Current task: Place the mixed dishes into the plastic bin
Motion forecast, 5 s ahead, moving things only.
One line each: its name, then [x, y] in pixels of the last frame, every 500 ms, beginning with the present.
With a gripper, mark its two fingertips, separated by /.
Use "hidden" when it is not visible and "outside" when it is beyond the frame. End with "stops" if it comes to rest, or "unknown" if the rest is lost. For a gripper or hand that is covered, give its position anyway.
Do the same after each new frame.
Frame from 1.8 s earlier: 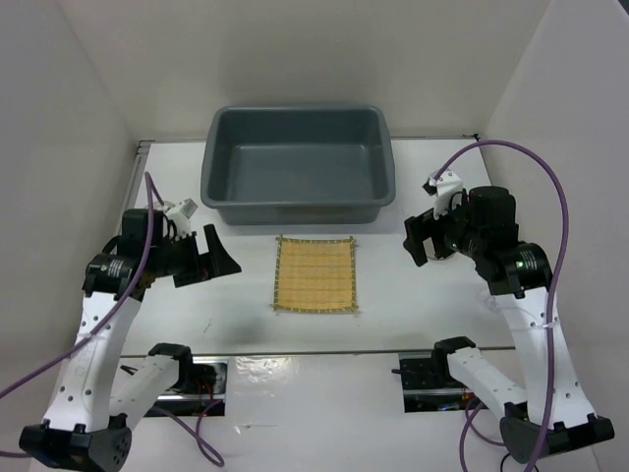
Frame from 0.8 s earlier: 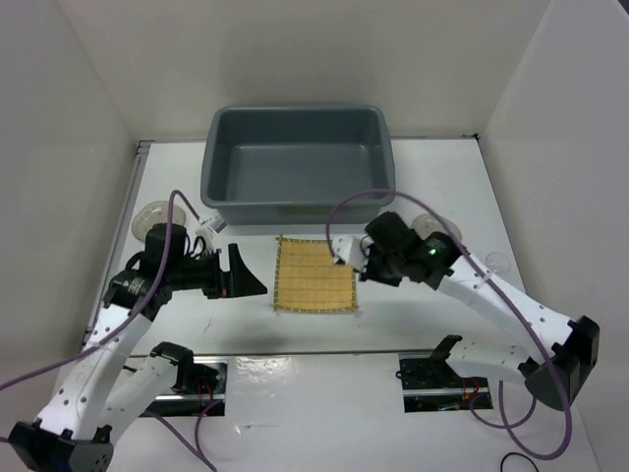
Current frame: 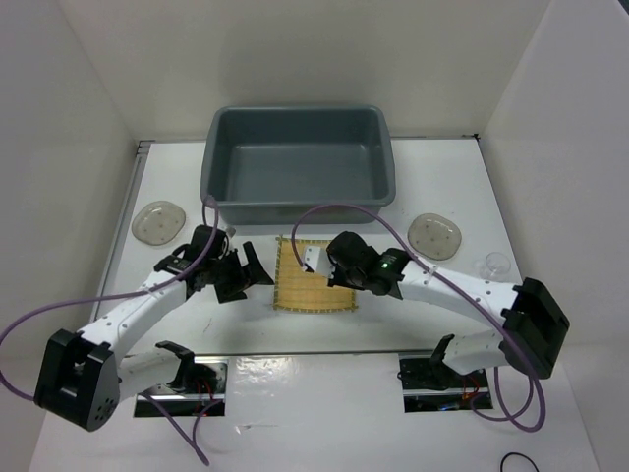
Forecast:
yellow bamboo tray: [316, 274] [316, 274] [316, 274] [318, 274] [332, 273] [342, 267] [343, 269] [338, 277] [332, 282] stops
robot's left gripper: [247, 296]/[272, 282] [254, 291]/[279, 278] [263, 290]/[288, 276] [281, 281]/[299, 272] [302, 288]/[308, 285] [311, 277]/[312, 277] [317, 260]/[318, 259] [309, 268]/[310, 267] [305, 271]/[306, 271] [301, 276]/[302, 276] [305, 276]/[307, 275]
robot's right gripper: [349, 272]/[349, 272] [352, 275]/[352, 275] [347, 275]/[347, 275] [343, 274]/[343, 274] [346, 271]/[346, 271] [353, 264]/[353, 264] [362, 260]/[362, 260] [368, 259]/[368, 259] [374, 286]/[374, 286] [363, 291]/[363, 291] [369, 289]/[369, 289]

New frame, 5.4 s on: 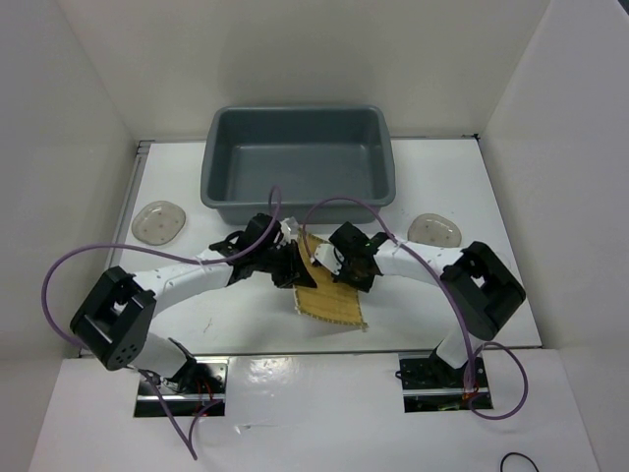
yellow bamboo tray: [330, 281] [327, 274] [325, 210] [323, 153] [325, 166] [330, 184] stops
smoky glass plate: [434, 236] [434, 236] hidden [434, 236] [434, 236] [434, 236] [434, 236] [434, 236] [437, 232] [444, 227] hidden
robot's left gripper: [316, 286]/[316, 285] [311, 281]/[311, 280] [301, 155]/[302, 155] [311, 158]/[312, 157] [311, 180]/[312, 180] [297, 191]/[317, 176] [254, 163]/[277, 147] [277, 149]/[311, 143] [229, 205]/[264, 194] [218, 211]/[252, 197] [217, 207]/[251, 192]
robot's right gripper: [359, 287]/[359, 287] [380, 258]/[380, 258] [420, 239]/[420, 239] [431, 245]/[431, 245] [432, 250]/[432, 250] [428, 252]/[436, 248] [431, 263]/[449, 251] [419, 267]/[436, 244] [427, 252]/[437, 235] [437, 251]/[437, 251] [439, 227]/[439, 227]

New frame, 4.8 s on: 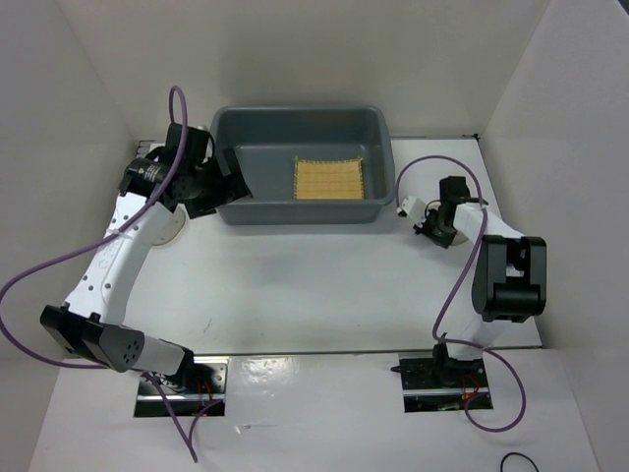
smoky glass plate: [447, 226] hidden [370, 133] [339, 170] [335, 176] stops
smoky glass plate: [158, 222] [158, 222] [158, 222] hidden hidden [158, 222] [158, 222] [158, 222] [159, 221] [164, 210] [141, 96]
robot's left gripper: [217, 209]/[251, 195] [213, 205]/[246, 190] [207, 213]/[239, 197] [194, 245]/[225, 225] [192, 258]/[220, 235] [155, 229]/[181, 202] [157, 269]/[166, 236] [151, 257]/[149, 226] [160, 252]/[159, 232] [162, 233]/[162, 233] [136, 132]/[136, 132]
robot's right gripper: [436, 243]/[436, 243] [443, 188]/[443, 188] [357, 166]/[357, 166] [341, 186]/[341, 186] [336, 192]/[336, 173] [337, 158]/[357, 129] [395, 241]/[422, 220] [392, 257]/[420, 238] [386, 259]/[412, 239] [386, 260]/[411, 240] [398, 271]/[423, 251]

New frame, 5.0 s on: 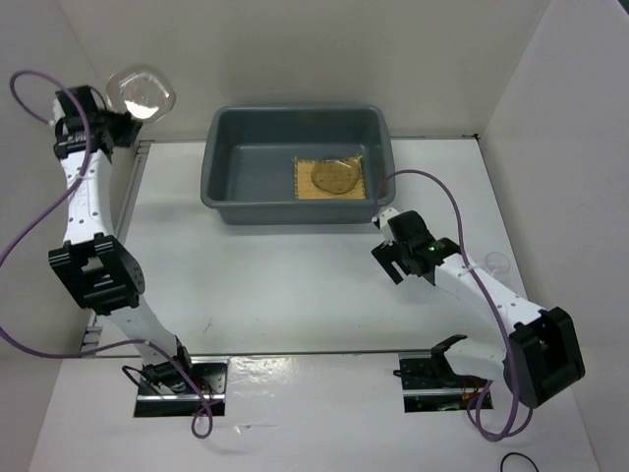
smoky glass plate: [141, 94] [289, 104] [325, 133] [333, 156] [326, 172] stops
robot's left gripper: [141, 123]/[141, 123] [275, 123]/[275, 123] [317, 161]/[317, 161] [332, 181]/[332, 181] [307, 187]/[308, 185] [296, 179]/[314, 158] [271, 143]/[281, 137] [219, 205]/[238, 195] [204, 237]/[233, 217] [210, 238]/[239, 217] [208, 243]/[236, 222]
robot's right gripper: [398, 270]/[424, 250] [400, 262]/[427, 243] [401, 259]/[430, 242] [401, 259]/[430, 241] [401, 259]/[430, 241] [401, 259]/[430, 241] [411, 259]/[440, 243] [457, 253]/[490, 243] [462, 264]/[494, 255] [463, 275]/[489, 269] [475, 269]/[475, 269]

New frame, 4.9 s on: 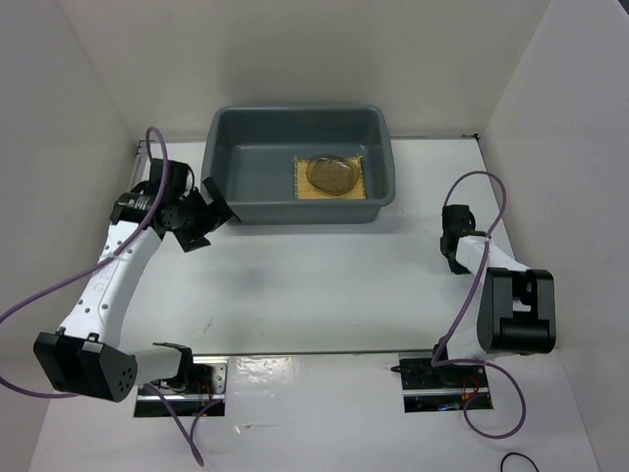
robot's left gripper: [210, 241]/[238, 220] [200, 245]/[226, 223] [197, 260]/[219, 238] [197, 270]/[213, 247] [200, 286]/[211, 260] [203, 283]/[216, 255] [205, 277]/[218, 250] [206, 249]/[225, 224] [207, 243]/[228, 220] [205, 255]/[225, 233] [205, 259]/[225, 237]
robot's right gripper: [472, 271]/[474, 270] [482, 207]/[482, 207] [356, 92]/[356, 92] [291, 155]/[291, 155] [282, 193]/[282, 193] [279, 196]/[279, 183] [335, 106]/[361, 81] [499, 228]/[532, 226] [489, 264]/[516, 258] [503, 274]/[523, 270] [500, 302]/[521, 298]

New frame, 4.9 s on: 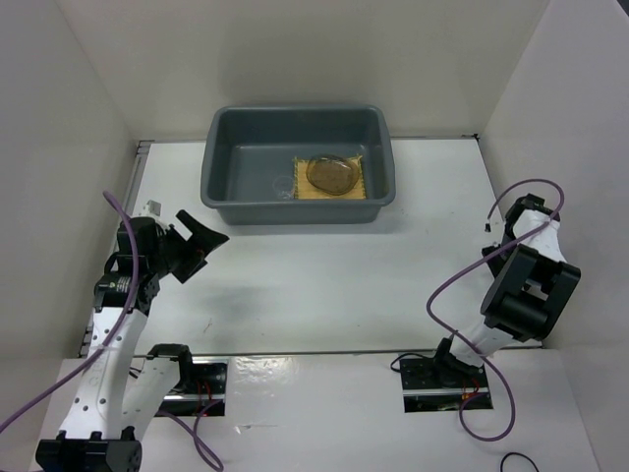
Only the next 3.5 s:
clear cup: hidden hidden [413, 128] [306, 164] hidden hidden [255, 188] [255, 188]
robot's left gripper: [206, 259]/[226, 237] [206, 260]/[225, 237] [204, 263]/[223, 240] [197, 267]/[219, 244] [187, 258]/[216, 240] [185, 258]/[214, 241] [185, 258]/[215, 241] [177, 256]/[208, 239]
robot's right gripper: [503, 295]/[524, 290] [506, 291]/[508, 291] [388, 110]/[389, 109] [257, 174]/[257, 173] [252, 187]/[252, 185] [254, 194]/[255, 184] [242, 179]/[245, 159] [289, 135]/[308, 113]

